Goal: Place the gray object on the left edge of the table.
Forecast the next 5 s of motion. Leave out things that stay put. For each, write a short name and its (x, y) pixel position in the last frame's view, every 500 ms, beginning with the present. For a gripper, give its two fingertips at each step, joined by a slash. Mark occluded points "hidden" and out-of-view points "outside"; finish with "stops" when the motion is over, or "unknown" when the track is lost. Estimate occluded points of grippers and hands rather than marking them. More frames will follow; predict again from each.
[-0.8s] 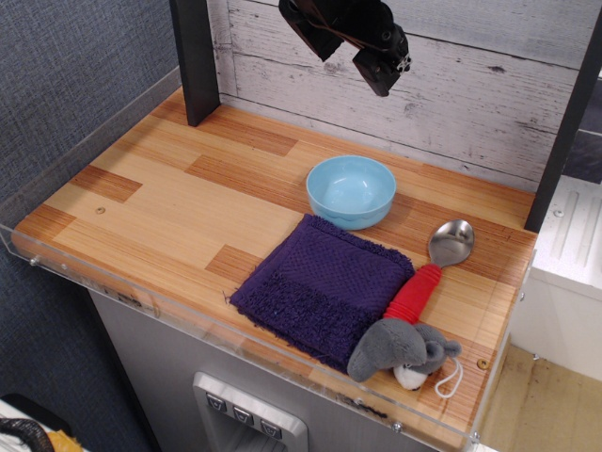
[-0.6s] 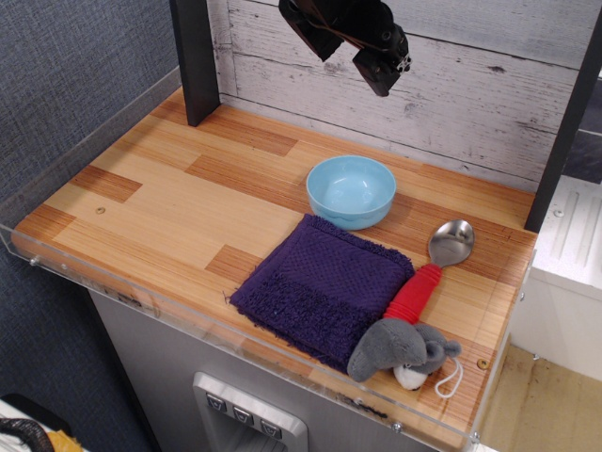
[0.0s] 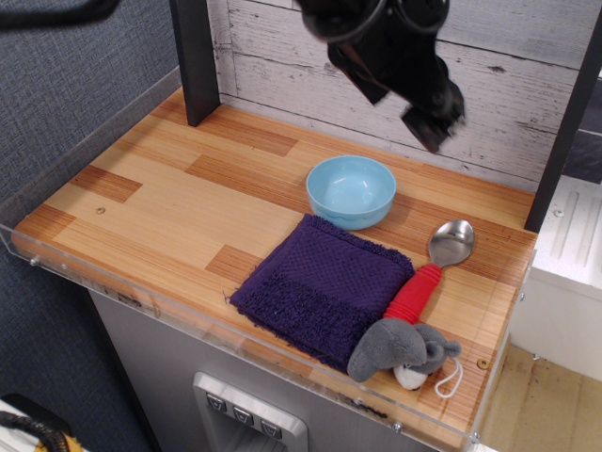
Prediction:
gray plush toy: (403, 353) (403, 353) (403, 353) (409, 357) (415, 358) (422, 359) (432, 278) (422, 186) (333, 126) (253, 94) (227, 115)
black robot gripper: (374, 103)/(434, 151) (381, 242)/(438, 297) (350, 330)/(399, 386) (370, 338)/(405, 395) (387, 340)/(405, 386) (403, 342)/(406, 377) (416, 265)/(417, 296) (408, 176)/(410, 204) (322, 117)/(321, 142) (243, 86)/(239, 108) (220, 107)/(214, 126)

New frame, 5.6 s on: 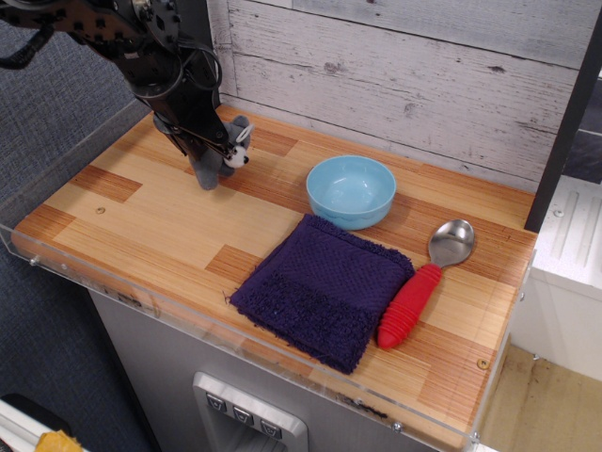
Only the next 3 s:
gray plush toy: (211, 150) (203, 149) (196, 149) (189, 149) stops
black robot gripper: (206, 141)/(200, 159) (196, 133)/(209, 156) (187, 125)/(217, 152) (177, 117)/(225, 149) (187, 55)/(241, 92) (207, 52)/(257, 94) (211, 52)/(260, 95)

